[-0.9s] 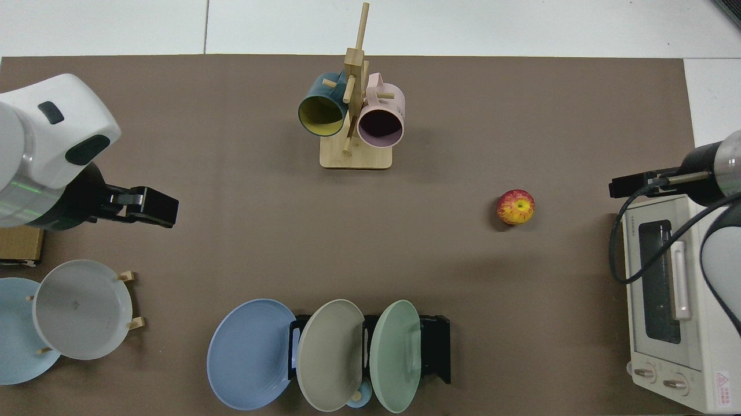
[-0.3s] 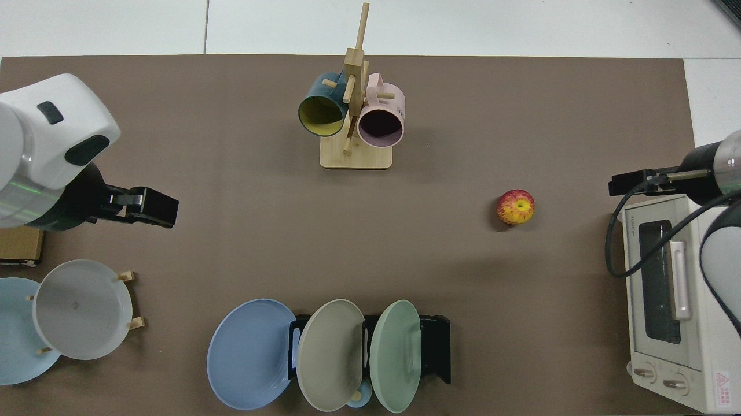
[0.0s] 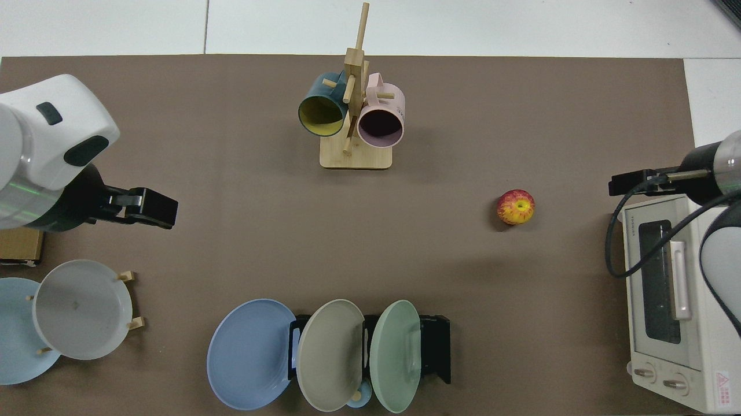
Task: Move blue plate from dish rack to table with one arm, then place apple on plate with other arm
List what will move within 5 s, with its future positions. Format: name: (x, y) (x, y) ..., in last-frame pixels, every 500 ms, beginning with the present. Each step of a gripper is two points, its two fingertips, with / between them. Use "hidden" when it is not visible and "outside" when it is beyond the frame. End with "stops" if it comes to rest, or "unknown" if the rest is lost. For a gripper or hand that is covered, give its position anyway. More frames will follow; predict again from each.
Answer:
blue plate: (251, 354) (251, 354) (251, 354) (251, 354) (251, 354) (257, 355) (257, 355) (255, 352) (250, 327) (285, 250) (319, 224)
red-yellow apple: (515, 207) (515, 207) (515, 207) (515, 207) (515, 207) (515, 207) (522, 201) (531, 194) (563, 191) stops
robot's left gripper: (163, 227)/(90, 223) (177, 249)/(108, 246) (215, 308)/(161, 302) (249, 342)/(203, 335) (252, 346)/(214, 341) (235, 340)/(221, 339) (227, 341)/(221, 340) (207, 331)/(201, 330) (188, 303)/(184, 303) (226, 246)/(223, 246) (283, 218)/(280, 219)
robot's right gripper: (668, 191)/(612, 190) (663, 196)/(606, 196) (599, 180)/(547, 180) (557, 191)/(512, 190) (541, 203)/(500, 202) (530, 209)/(499, 208) (535, 200)/(503, 199) (559, 188)/(522, 188) (580, 187)/(540, 185) stops

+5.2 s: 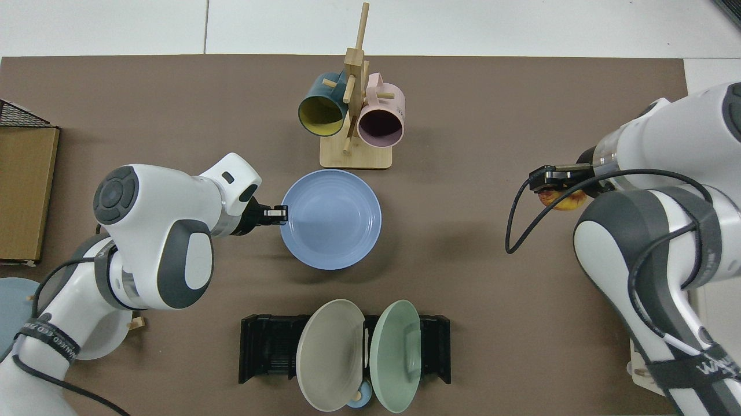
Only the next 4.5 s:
blue plate: (331, 220) (355, 225) stops
red-yellow apple: (562, 192) (555, 194) (540, 197) (511, 204) (415, 224) (375, 228) hidden (357, 229) stops
robot's left gripper: (294, 218)/(292, 218) (314, 222)/(312, 222) (321, 222)/(310, 222) (290, 231)/(259, 228) (201, 248)/(157, 245) (177, 233)/(117, 229) (183, 233)/(117, 227) (180, 224)/(115, 218) (172, 222)/(106, 217) (153, 218)/(87, 216)
robot's right gripper: (575, 189)/(535, 189) (573, 190)/(533, 189) (552, 195)/(513, 194) (490, 211)/(452, 209) (430, 223)/(395, 220) (388, 227)/(355, 221) (376, 233)/(345, 227) (394, 212)/(351, 201) (507, 148)/(459, 149) (595, 159)/(545, 166)

